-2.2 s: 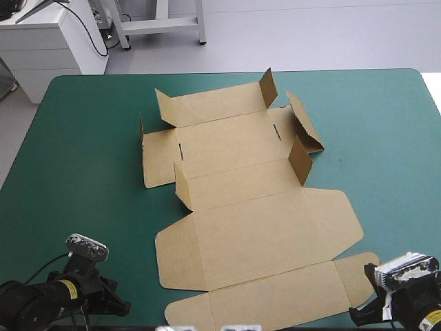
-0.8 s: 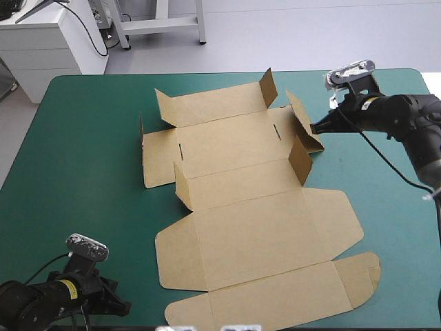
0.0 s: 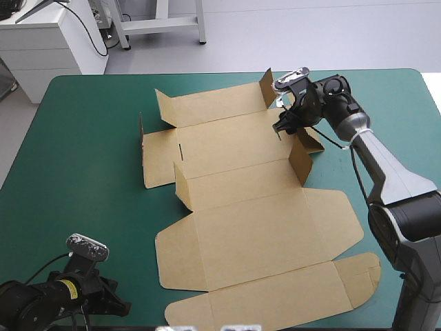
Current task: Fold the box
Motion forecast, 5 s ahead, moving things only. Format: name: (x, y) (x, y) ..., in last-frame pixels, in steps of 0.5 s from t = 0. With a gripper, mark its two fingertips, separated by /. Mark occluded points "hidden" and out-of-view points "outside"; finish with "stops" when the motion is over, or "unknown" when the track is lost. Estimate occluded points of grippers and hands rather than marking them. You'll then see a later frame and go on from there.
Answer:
brown cardboard box: (254, 206) (254, 206) (254, 206) (256, 204) (259, 196) (259, 193) (258, 197) (249, 197) (243, 196) (248, 194) (249, 193)
right gripper: (291, 132)/(303, 130) (290, 134)/(307, 130) (296, 136)/(308, 133) (301, 126)/(304, 125) (286, 105)/(289, 103) (255, 93)/(256, 90) (233, 97)/(234, 94) (216, 102)/(216, 99) (202, 107)/(202, 101) (207, 115)/(207, 99) (229, 108)/(229, 92)

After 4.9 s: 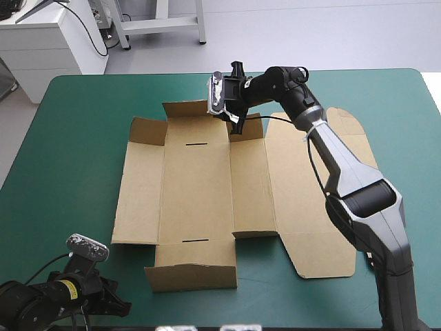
left gripper: (112, 284)/(112, 284) (112, 284)/(112, 284) (112, 284)/(112, 284) (112, 284)/(112, 284) (112, 284)/(112, 284) (112, 284)/(112, 284) (106, 272)/(106, 272) (105, 241)/(105, 241) (113, 208)/(113, 208) (110, 192)/(110, 194) (101, 188)/(99, 196)
right gripper: (214, 117)/(214, 99) (267, 87)/(271, 76) (330, 69)/(338, 63) (349, 81)/(358, 73) (352, 146)/(369, 134) (354, 210)/(378, 195) (359, 236)/(386, 222) (360, 239)/(386, 226) stops

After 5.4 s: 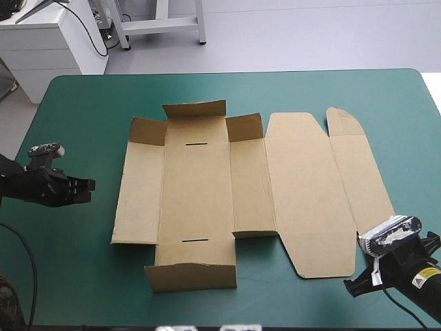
brown cardboard box: (249, 193) (250, 193) (250, 193) (250, 193) (253, 193) (260, 188) (267, 178) (255, 196) (246, 210) (236, 223) (232, 228)
left gripper: (94, 185)/(90, 197) (113, 191)/(109, 200) (132, 196)/(127, 203) (151, 202)/(145, 206) (149, 204)/(147, 206) (156, 186)/(154, 187) (157, 139)/(155, 138) (167, 124)/(165, 122) (193, 122)/(192, 120) (200, 135)/(199, 132) (199, 140)/(199, 136)
right gripper: (360, 239)/(386, 226) (360, 239)/(386, 226) (360, 239)/(386, 226) (360, 239)/(386, 226) (360, 239)/(386, 226) (360, 239)/(386, 226) (360, 239)/(386, 226) (360, 239)/(386, 226) (360, 239)/(386, 226) (360, 238)/(385, 225) (360, 226)/(373, 220)

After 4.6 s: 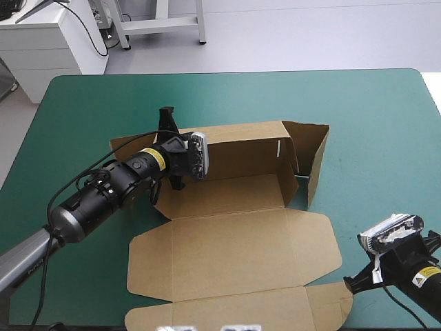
brown cardboard box: (233, 226) (231, 228) (229, 227) (227, 227) (226, 227) (225, 227) (223, 228) (223, 228) (223, 228) (223, 229) (227, 230)
left gripper: (200, 141)/(199, 137) (200, 140)/(199, 135) (199, 140)/(199, 135) (197, 140)/(197, 136) (197, 140)/(197, 136) (197, 141)/(197, 136) (197, 141)/(197, 137) (197, 141)/(197, 137) (197, 141)/(197, 137) (198, 143)/(198, 139) (204, 153)/(204, 144)
right gripper: (360, 237)/(385, 224) (360, 221)/(369, 217) (349, 178)/(351, 176) (331, 120)/(332, 118) (311, 129)/(313, 128) (307, 141)/(308, 139) (299, 153)/(300, 151) (290, 178)/(290, 176) (280, 191)/(281, 189) (269, 184)/(274, 180) (272, 173)/(284, 167)

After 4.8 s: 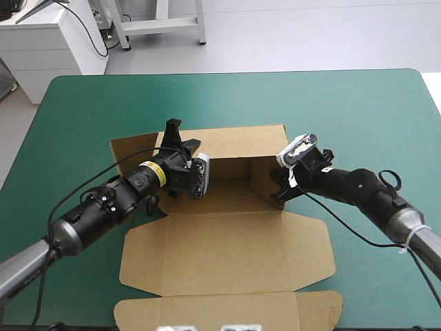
brown cardboard box: (223, 229) (235, 231) (247, 234) (249, 234) (251, 233) (258, 229) (265, 227) (268, 224) (266, 219) (264, 215) (262, 212)
left gripper: (199, 147)/(199, 142) (212, 166)/(213, 147) (224, 185)/(226, 153) (236, 187)/(236, 178) (211, 139)/(210, 134) (122, 116)/(122, 115) (99, 117)/(99, 117) (95, 119)/(95, 119) (95, 118)/(95, 118) stops
right gripper: (270, 174)/(283, 168) (277, 170)/(286, 165) (283, 165)/(289, 163) (285, 164)/(289, 162) (286, 164)/(291, 161) (298, 161)/(302, 159) (312, 155)/(317, 154) (317, 151)/(322, 149) (309, 150)/(318, 148) (301, 149)/(314, 146) (297, 149)/(311, 145)

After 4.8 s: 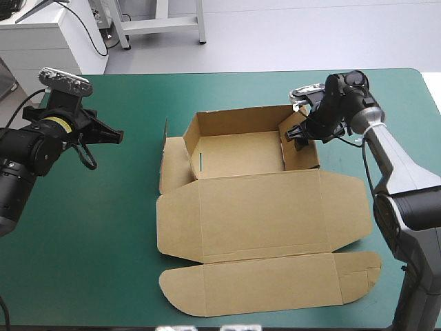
brown cardboard box: (263, 212) (261, 211) (260, 210) (259, 210) (261, 211) (266, 211) (281, 203) (293, 177) (296, 162) (291, 166) (296, 177)
left gripper: (95, 115)/(95, 115) (95, 116)/(95, 116) (95, 117)/(95, 117) (94, 118)/(94, 118) (94, 119)/(94, 119) (94, 120)/(94, 120) (93, 124)/(93, 124) (86, 135)/(86, 135) (109, 141)/(109, 141) (157, 140)/(157, 140) (175, 136)/(175, 136)
right gripper: (297, 148)/(311, 145) (297, 150)/(311, 146) (298, 151)/(310, 147) (297, 151)/(310, 147) (297, 148)/(312, 144) (305, 141)/(309, 140) (315, 126)/(319, 124) (347, 96)/(351, 94) (361, 79)/(365, 77) (354, 83)/(360, 81) (353, 95)/(357, 93)

